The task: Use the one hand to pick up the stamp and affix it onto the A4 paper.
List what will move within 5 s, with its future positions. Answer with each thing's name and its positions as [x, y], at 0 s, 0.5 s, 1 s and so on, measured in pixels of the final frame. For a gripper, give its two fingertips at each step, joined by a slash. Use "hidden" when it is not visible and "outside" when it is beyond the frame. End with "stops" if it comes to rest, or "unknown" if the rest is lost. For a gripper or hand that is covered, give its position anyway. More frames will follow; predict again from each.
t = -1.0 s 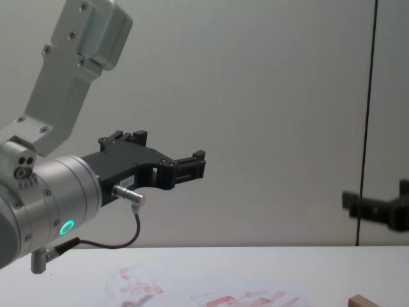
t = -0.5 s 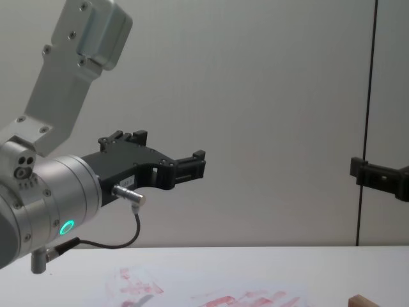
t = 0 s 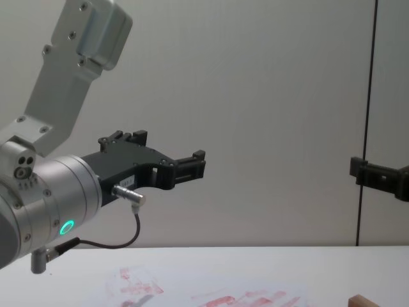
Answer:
wooden stamp: [364, 305] [364, 305] [364, 305] [364, 305] [364, 305] [365, 305] [366, 305] [366, 305] [350, 274] [319, 265] [286, 285]
right gripper: [354, 165]/[408, 154] [354, 166]/[408, 155] [378, 203]/[408, 194] [393, 283]/[408, 273] [372, 306]/[408, 303] [367, 306]/[397, 301] [362, 306]/[385, 299] [361, 305]/[379, 297] [345, 268]/[361, 261] [315, 258]/[330, 250] [282, 281]/[297, 273]

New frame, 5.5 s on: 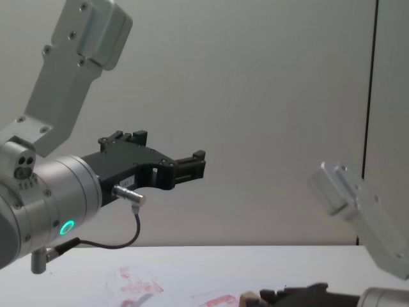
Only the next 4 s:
wooden stamp: [254, 305] [252, 305] [252, 280] [272, 208] [329, 236] [357, 263] [365, 289] [359, 306] [360, 303]
right gripper: [249, 304]/[264, 296] [250, 305]/[264, 301] [246, 275]/[262, 267] [268, 199]/[284, 193] [325, 226]/[340, 219] [352, 254]/[367, 246] [359, 282]/[374, 274] [348, 294]/[369, 283] [335, 301]/[377, 281]

